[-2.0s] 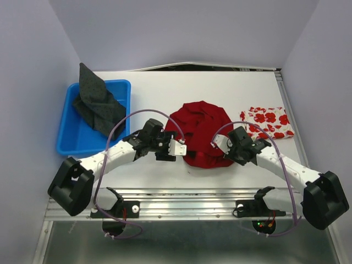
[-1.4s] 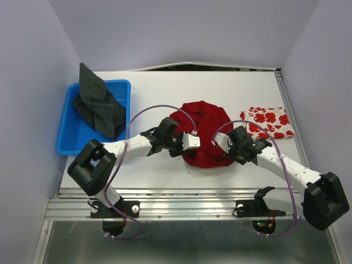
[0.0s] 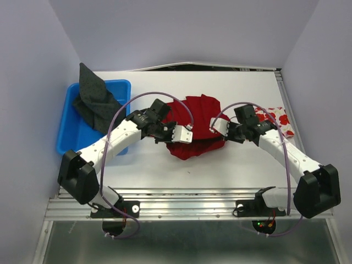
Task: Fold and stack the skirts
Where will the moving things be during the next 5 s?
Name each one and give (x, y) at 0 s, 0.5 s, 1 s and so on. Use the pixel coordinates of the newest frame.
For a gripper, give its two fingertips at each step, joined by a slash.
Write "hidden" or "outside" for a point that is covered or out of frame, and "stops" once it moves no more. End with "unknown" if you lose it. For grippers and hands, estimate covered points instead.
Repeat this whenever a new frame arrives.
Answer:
red pleated skirt: (195, 126) (200, 135) (200, 135) (200, 135) (200, 124) (196, 124) (200, 149) (187, 151) (186, 143) (186, 143) (187, 147)
robot's left gripper: (170, 138)/(170, 139) (162, 144)/(159, 163) (182, 164)/(174, 178) (185, 168)/(180, 175) (172, 111)/(172, 111) (159, 102)/(160, 102) (150, 123)/(150, 124) (158, 102)/(162, 105) (146, 88)/(154, 92) (155, 111)/(160, 113) (155, 136)/(156, 137)
robot's right gripper: (234, 135)/(234, 134) (244, 150)/(244, 149) (244, 153)/(244, 152) (245, 154)/(245, 153) (238, 132)/(239, 131) (236, 102)/(237, 101) (249, 105)/(249, 104) (230, 112)/(233, 100) (222, 97)/(228, 87) (214, 119)/(220, 113) (221, 136)/(223, 134)

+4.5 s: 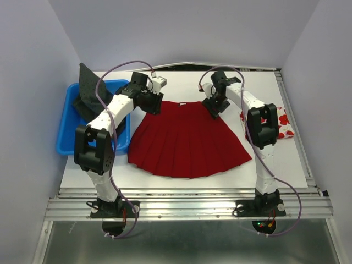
red pleated skirt: (186, 143) (187, 147) (187, 151) (188, 155) (188, 155) (188, 154) (186, 150) (187, 151) (193, 152) (184, 149) (175, 148)
robot's left gripper: (155, 111)/(160, 113) (155, 137)/(156, 137) (156, 110)/(163, 115) (160, 107)/(168, 112) (162, 104)/(168, 108) (166, 107)/(168, 108) (159, 106)/(159, 106) (169, 96)/(173, 98) (156, 114)/(159, 116) (163, 116)/(165, 117) (169, 111)/(172, 114)
robot's right gripper: (214, 119)/(220, 113) (221, 136)/(223, 134) (216, 122)/(222, 119) (217, 120)/(223, 118) (217, 122)/(223, 120) (218, 120)/(218, 120) (224, 121)/(224, 121) (226, 127)/(226, 127) (242, 138)/(242, 138) (231, 151)/(231, 151) (216, 156)/(219, 152)

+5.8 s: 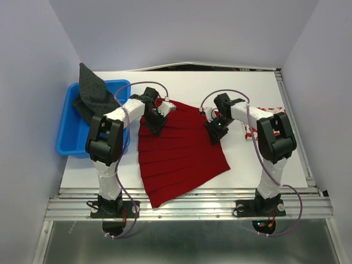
red pleated skirt: (177, 151) (180, 153) (181, 157) (181, 161) (180, 163) (173, 157) (172, 144) (173, 140) (176, 154) (178, 152) (180, 151)
robot's left gripper: (156, 133)/(160, 136) (160, 133)/(162, 135) (163, 134)/(164, 138) (155, 96)/(161, 103) (157, 118)/(160, 122) (157, 116)/(157, 116) (156, 93)/(156, 93) (147, 111)/(147, 111) (150, 149)/(154, 156) (155, 140)/(159, 149) (161, 150)/(162, 151)
robot's right gripper: (214, 144)/(217, 142) (218, 149)/(221, 146) (220, 140)/(222, 136) (212, 115)/(219, 109) (211, 124)/(214, 120) (212, 126)/(212, 126) (215, 104)/(215, 104) (215, 114)/(215, 114) (217, 148)/(220, 135) (210, 131)/(214, 121) (209, 147)/(211, 142)

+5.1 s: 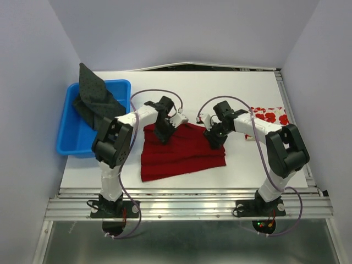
red pleated skirt: (181, 151) (186, 131) (187, 127) (189, 127) (190, 127) (190, 130) (187, 131) (185, 130) stops
robot's left gripper: (165, 144)/(166, 144) (169, 100)/(174, 103) (162, 124)/(162, 124) (165, 137)/(165, 137) (167, 137)/(167, 137) (167, 137)/(167, 137) (165, 138)/(165, 138) (162, 133)/(163, 133) (160, 119)/(161, 118) (165, 127)/(165, 127) (159, 116)/(167, 118)
robot's right gripper: (211, 149)/(214, 144) (208, 158)/(211, 153) (188, 131)/(195, 128) (182, 136)/(189, 132) (183, 137)/(183, 137) (177, 132)/(177, 132) (172, 139)/(172, 139) (171, 141)/(172, 141) (177, 127)/(182, 125) (200, 145)/(204, 144) (195, 149)/(200, 149)

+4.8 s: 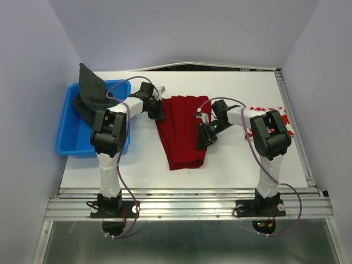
red pleated skirt: (184, 130) (183, 130) (182, 129) (182, 127) (181, 128) (181, 130) (181, 132) (182, 139) (184, 151) (182, 153) (180, 156)
robot's left gripper: (165, 120)/(165, 120) (152, 103)/(165, 116) (163, 131)/(169, 149) (162, 152)/(159, 169) (174, 156)/(169, 171) (184, 150)/(180, 164) (185, 158)/(184, 158) (189, 167)/(189, 168) (189, 177)/(189, 178) (190, 151)/(190, 151) (186, 142)/(186, 142)
robot's right gripper: (197, 150)/(200, 149) (192, 143)/(197, 141) (191, 166)/(194, 167) (185, 149)/(188, 150) (182, 150)/(186, 151) (181, 150)/(184, 151) (181, 150)/(184, 152) (179, 129)/(186, 128) (180, 120)/(186, 117) (180, 139)/(181, 138) (179, 143)/(180, 143)

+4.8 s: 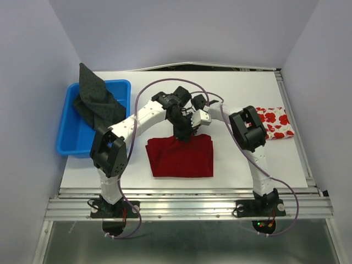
red pleated skirt: (181, 156) (180, 155) (179, 153) (179, 152) (180, 150) (186, 136) (188, 132) stops
robot's left gripper: (189, 141)/(189, 142) (181, 142)/(181, 142) (179, 131)/(181, 136) (172, 117)/(176, 122) (173, 144)/(176, 146) (174, 119)/(179, 123) (201, 134)/(203, 146) (202, 144)/(202, 155) (201, 147)/(201, 149) (201, 146)/(201, 146) (202, 142)/(202, 142)
robot's right gripper: (179, 143)/(180, 143) (176, 142)/(180, 140) (179, 126)/(186, 124) (195, 116)/(203, 114) (186, 148)/(193, 149) (192, 127)/(200, 128) (210, 126)/(220, 129) (213, 133)/(224, 138) (212, 139)/(224, 145) (208, 140)/(218, 147) (206, 135)/(214, 144)

